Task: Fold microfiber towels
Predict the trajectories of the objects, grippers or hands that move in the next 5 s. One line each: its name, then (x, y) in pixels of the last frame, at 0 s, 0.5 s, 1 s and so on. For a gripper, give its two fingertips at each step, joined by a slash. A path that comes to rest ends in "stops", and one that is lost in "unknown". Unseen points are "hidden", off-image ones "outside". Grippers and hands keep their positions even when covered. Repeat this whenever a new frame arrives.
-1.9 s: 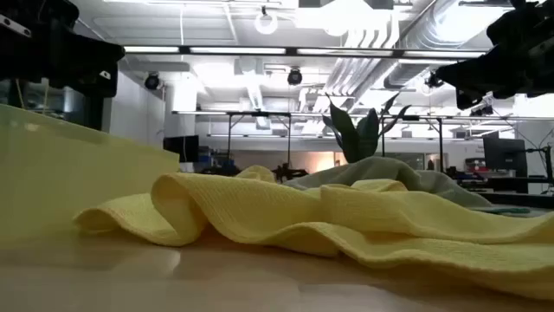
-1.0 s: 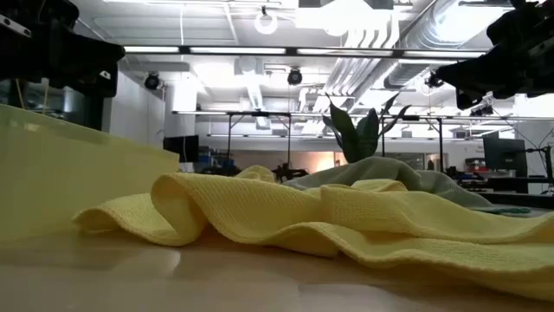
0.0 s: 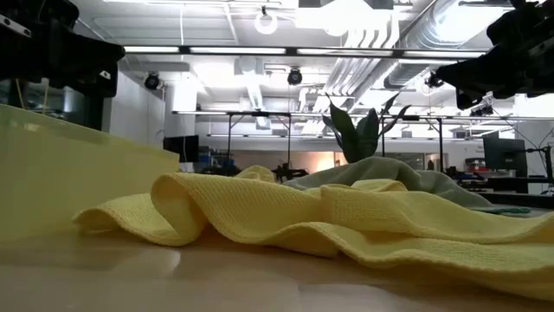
green microfiber towel: (391, 185) (391, 185) (391, 185) (391, 185) (391, 185) (391, 185) (391, 185) (391, 185) (391, 185) (391, 185) (396, 172)
robot's left gripper: (127, 53)/(127, 53) (127, 53)/(127, 53) (127, 53)/(127, 53) (127, 53)/(127, 53) (127, 37)/(127, 37) outside outside stops
robot's right gripper: (436, 76)/(436, 76) (436, 76)/(436, 76) (435, 56)/(435, 56) outside outside outside outside (501, 125)/(508, 131) (504, 190)/(515, 190) (507, 215)/(518, 213) (508, 204)/(509, 204)

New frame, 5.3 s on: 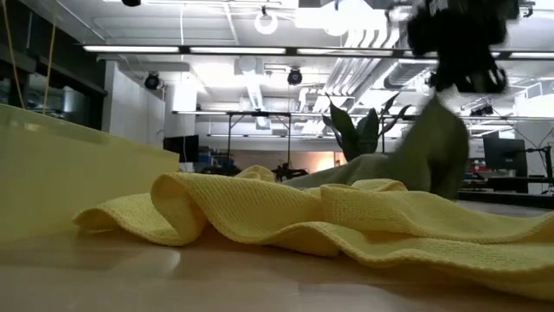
green microfiber towel: (398, 165) (364, 140) (343, 130) (332, 130) (334, 132) (334, 132) (334, 132) (334, 132) (333, 131) (315, 116) (298, 96)
robot's left gripper: outside (215, 2)/(215, 2) (265, 104)/(270, 97) (293, 117)/(300, 119) (251, 161)/(251, 165) (256, 180)/(260, 178) (260, 192)/(268, 181) (264, 191)/(271, 179) (267, 177)/(268, 177) (253, 40)/(253, 40) outside
robot's right gripper: (436, 89)/(436, 89) (374, 9)/(374, 9) (371, 14)/(371, 14) (350, 17)/(350, 17) (353, 19)/(353, 19) (353, 19)/(353, 19) (353, 19)/(353, 19) (353, 19)/(353, 19) (353, 19)/(353, 19) (354, 9)/(354, 9) outside

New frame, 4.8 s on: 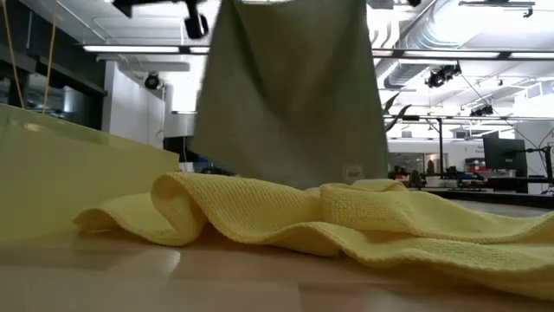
green microfiber towel: (292, 95) (306, 97) (324, 95) (338, 106) (346, 130) (368, 169) (372, 162) (374, 154) (369, 155) (372, 165) (372, 176)
yellow microfiber towel: (333, 223) (333, 223) (333, 223) (333, 223) (333, 223) (333, 223) (312, 223) (297, 222) stops
robot's left gripper: outside outside (229, 6)/(229, 6) (237, 28)/(237, 28) (243, 58)/(243, 58) (249, 113)/(249, 113) (224, 160)/(224, 159) (207, 122)/(207, 122) (240, 98)/(240, 98) (235, 134)/(235, 134) (234, 136)/(234, 136)
robot's right gripper: outside outside (434, 8)/(434, 8) (440, 11)/(440, 11) (459, 48)/(459, 48) (494, 92)/(494, 92) outside outside (502, 79)/(502, 79) (470, 106)/(470, 106) (469, 120)/(469, 120)

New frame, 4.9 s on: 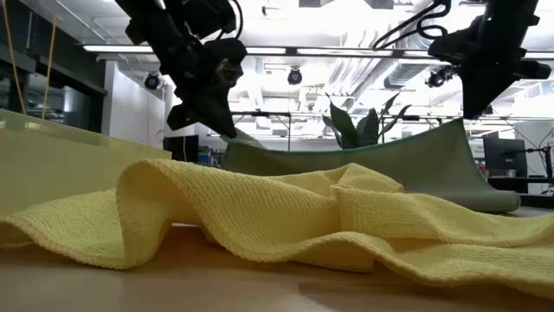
green microfiber towel: (372, 175) (373, 179) (373, 188) (372, 196) stops
robot's left gripper: (234, 136)/(235, 136) (234, 137)/(235, 136) (226, 140)/(231, 137) (230, 94)/(231, 86) (230, 172)/(230, 171) (236, 181)/(236, 181) (229, 186)/(229, 186) (231, 164)/(231, 164) (214, 163)/(216, 161) (224, 177)/(237, 168) (220, 187)/(236, 179)
robot's right gripper: (468, 119)/(468, 119) (469, 120)/(469, 120) (449, 115)/(465, 117) (454, 103)/(470, 109) (452, 103)/(468, 108) (451, 103)/(466, 108) (451, 103)/(466, 108) (444, 100)/(460, 106) stops

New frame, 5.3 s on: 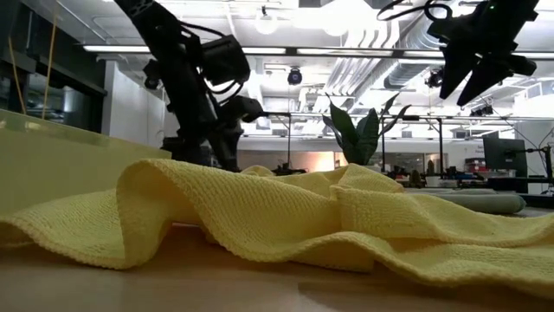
robot's left gripper: (221, 189)/(237, 181) (231, 193)/(247, 184) (219, 193)/(234, 186) (223, 184)/(238, 175) (226, 185)/(242, 176) (235, 181)/(251, 171) (225, 186)/(241, 177) (226, 192)/(241, 184) (231, 190)/(237, 187) (243, 156)/(243, 156) (255, 142)/(255, 142)
robot's right gripper: (442, 99)/(458, 105) (439, 98)/(455, 104) (439, 98)/(455, 104) (438, 97)/(454, 104) (436, 96)/(452, 103) (434, 95)/(450, 103) (434, 95)/(450, 102) (434, 95)/(450, 102) (433, 95)/(449, 102) (445, 95)/(456, 103) (520, 131)/(516, 133)

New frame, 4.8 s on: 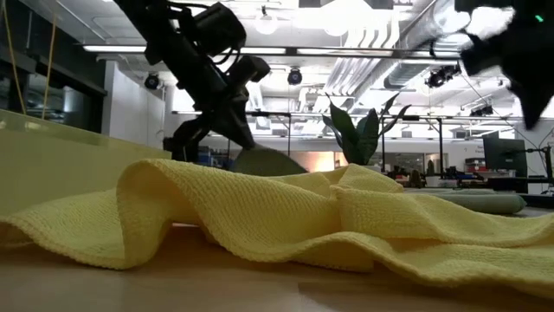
green microfiber towel: (367, 187) (367, 186) (367, 185) (367, 185) (367, 184) (362, 187) (359, 189) (357, 191) stops
robot's left gripper: (252, 144)/(252, 144) (257, 140)/(257, 140) (258, 140)/(258, 140) (258, 140)/(258, 140) (256, 140)/(256, 140) (230, 158)/(230, 157) (230, 157)/(230, 157) (227, 157)/(230, 156) (222, 147)/(233, 141) (256, 97)/(261, 86) (256, 156)/(256, 155)
robot's right gripper: (535, 128)/(535, 133) (518, 173)/(522, 173) (520, 206)/(523, 204) (517, 206)/(518, 206) (478, 159)/(478, 159) (469, 156)/(469, 156) (464, 156)/(464, 156) (457, 156)/(457, 156) (448, 148)/(448, 148) (462, 164)/(462, 164) (463, 177)/(463, 177)

